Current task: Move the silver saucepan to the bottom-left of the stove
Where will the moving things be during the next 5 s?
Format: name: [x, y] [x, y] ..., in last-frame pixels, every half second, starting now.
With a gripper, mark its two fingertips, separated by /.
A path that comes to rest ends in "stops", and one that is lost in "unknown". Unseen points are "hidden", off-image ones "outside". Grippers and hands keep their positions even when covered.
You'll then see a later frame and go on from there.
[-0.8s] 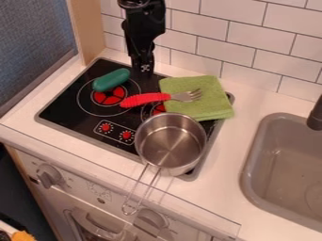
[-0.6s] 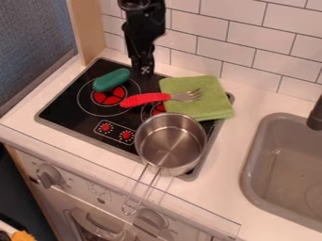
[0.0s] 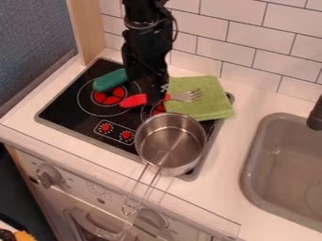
silver saucepan: [169, 147] [169, 147] [170, 148] [173, 150] [178, 152] [174, 148] [147, 128] [107, 109] [74, 102] [68, 105] [64, 108]
black robot gripper: [153, 104]/[131, 80] [161, 121]/[129, 103] [164, 135]/[132, 122] [162, 143]/[140, 134] [156, 149]/[150, 146] [152, 143]/[146, 141] [126, 126]/[120, 123] [85, 110]/[79, 107] [51, 107]/[46, 104] [47, 111]/[41, 109] [44, 114]/[39, 111]

